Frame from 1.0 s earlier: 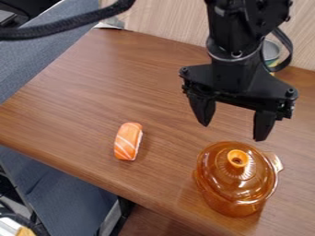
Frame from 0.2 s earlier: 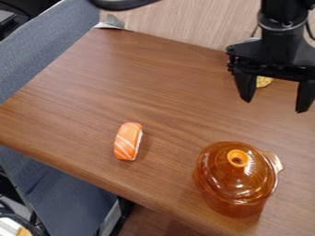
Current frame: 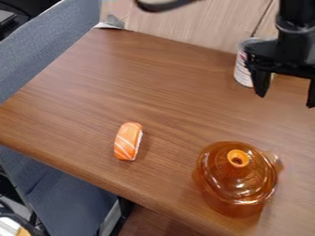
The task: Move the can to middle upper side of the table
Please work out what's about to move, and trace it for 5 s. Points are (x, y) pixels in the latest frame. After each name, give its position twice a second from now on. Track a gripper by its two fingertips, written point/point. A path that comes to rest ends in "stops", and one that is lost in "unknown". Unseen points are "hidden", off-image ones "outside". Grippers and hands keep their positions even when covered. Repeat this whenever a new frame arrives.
can of corn: (256, 63) (256, 63) (256, 63) (256, 63) (252, 62) (240, 59) (225, 55) (206, 50) (187, 46) (174, 41) (172, 40)
black robot gripper: (262, 97)/(310, 107) (276, 90)/(313, 100) (289, 86)/(313, 96) (292, 85)/(313, 95) (287, 81)/(313, 90) (270, 72)/(305, 81) (249, 66)/(283, 73) (228, 58)/(261, 64) (204, 51)/(237, 57) (185, 46)/(217, 51) (177, 36)/(210, 40)

